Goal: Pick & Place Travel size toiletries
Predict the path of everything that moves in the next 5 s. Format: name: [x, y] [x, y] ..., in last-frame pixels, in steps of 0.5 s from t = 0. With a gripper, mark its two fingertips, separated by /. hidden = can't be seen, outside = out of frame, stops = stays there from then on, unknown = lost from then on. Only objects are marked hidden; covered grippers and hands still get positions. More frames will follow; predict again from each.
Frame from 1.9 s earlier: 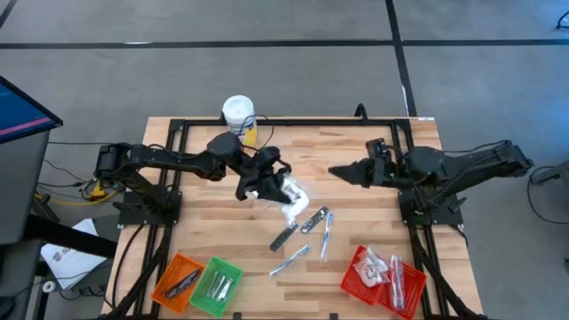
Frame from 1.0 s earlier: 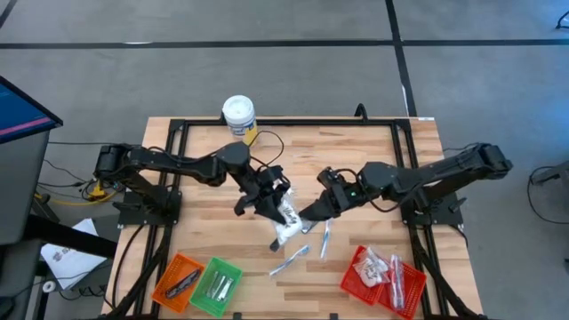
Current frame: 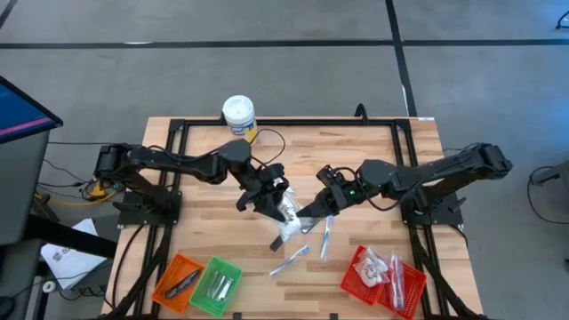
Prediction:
clear bag of white toiletries: [288, 220] [321, 228] [365, 264] [374, 275] [373, 275] [369, 276] stops
robot's left gripper: [289, 219]/[285, 221] [289, 199]/[278, 204] [303, 179]/[299, 187] [300, 181]/[300, 190] [299, 182]/[299, 191] [299, 183]/[299, 192] [299, 183]/[299, 192] [299, 182]/[299, 191] [300, 186]/[301, 194] [295, 201]/[299, 207] [288, 245]/[288, 245]
robot's right gripper: [297, 216]/[297, 216] [326, 232]/[326, 232] [368, 264]/[368, 264] [379, 283]/[379, 283] [376, 283]/[376, 283] [379, 281]/[380, 281] [376, 282]/[380, 277] [382, 259]/[388, 253] [369, 250]/[372, 244] [357, 243]/[359, 238] [331, 241]/[331, 236]

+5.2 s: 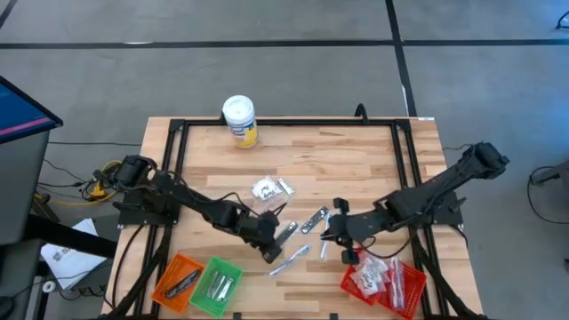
robot's left gripper: [276, 248]/[276, 248] [271, 244]/[271, 244] [273, 243]/[273, 243] [271, 245]/[271, 245] [267, 246]/[267, 246] [265, 245]/[265, 245] [270, 233]/[270, 233] [272, 229]/[272, 229] [272, 238]/[272, 238] [280, 240]/[280, 240] [286, 228]/[286, 228]
robot's right gripper: [322, 237]/[321, 235] [306, 232]/[305, 231] [297, 232]/[297, 231] [295, 238]/[294, 235] [295, 238]/[290, 229] [294, 236]/[289, 224] [293, 235]/[289, 223] [290, 234]/[290, 223] [287, 236]/[288, 226] [291, 238]/[293, 229] [293, 236]/[295, 227]

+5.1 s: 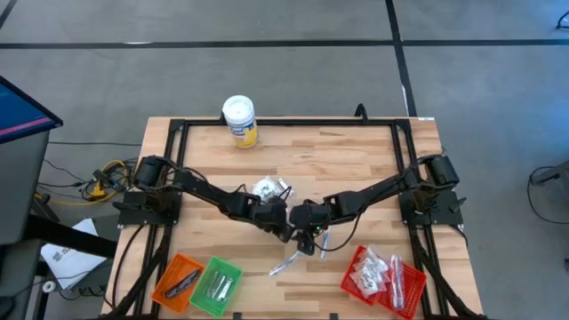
black comb in plastic wrapper: [282, 226] [284, 223] [284, 223] [284, 223] [284, 223] [284, 223] [284, 223] [284, 223] [284, 225] [282, 233] [275, 244]
robot's left gripper: [286, 227]/[286, 227] [286, 209]/[286, 209] [286, 211]/[286, 211] [287, 209]/[287, 209] [279, 206]/[279, 206] [278, 207]/[278, 207] [274, 210]/[274, 210] [278, 205]/[278, 205] [281, 208]/[281, 208] [276, 218]/[276, 218] [265, 231]/[265, 231]
robot's right gripper: [292, 237]/[294, 228] [299, 238]/[301, 232] [306, 238]/[307, 233] [311, 230]/[311, 229] [317, 210]/[317, 210] [312, 208]/[312, 208] stops

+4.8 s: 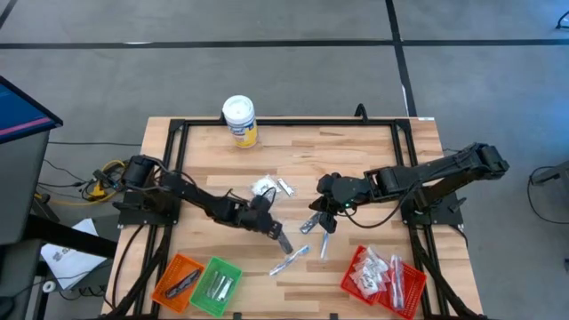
black comb in plastic wrapper: [281, 239] [265, 252] [265, 252] [265, 245] [265, 239] [265, 233] [265, 230] stops
robot's left gripper: [270, 225]/[270, 225] [259, 233]/[259, 233] [261, 254]/[261, 254] [266, 267]/[266, 267] [274, 248]/[274, 248] [278, 233]/[278, 233] [286, 227]/[286, 227] [280, 225]/[280, 225] [259, 244]/[259, 244] [252, 235]/[252, 235] [248, 230]/[248, 230]
robot's right gripper: [310, 207]/[310, 207] [310, 207]/[310, 207] [310, 206]/[310, 206] [310, 204]/[310, 204] [310, 204]/[310, 204] [310, 204]/[310, 204] [310, 205]/[310, 205] [311, 214]/[311, 214] [284, 233]/[284, 233] [284, 224]/[284, 224] [291, 204]/[291, 204]

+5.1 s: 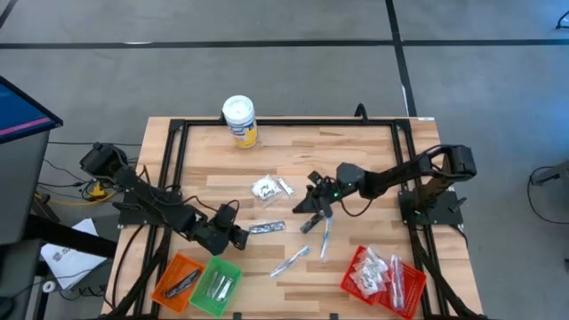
robot's right gripper: [292, 210]/[292, 210] [289, 228]/[287, 221] [286, 225]/[283, 217] [280, 233]/[278, 224] [281, 233]/[277, 217] stops

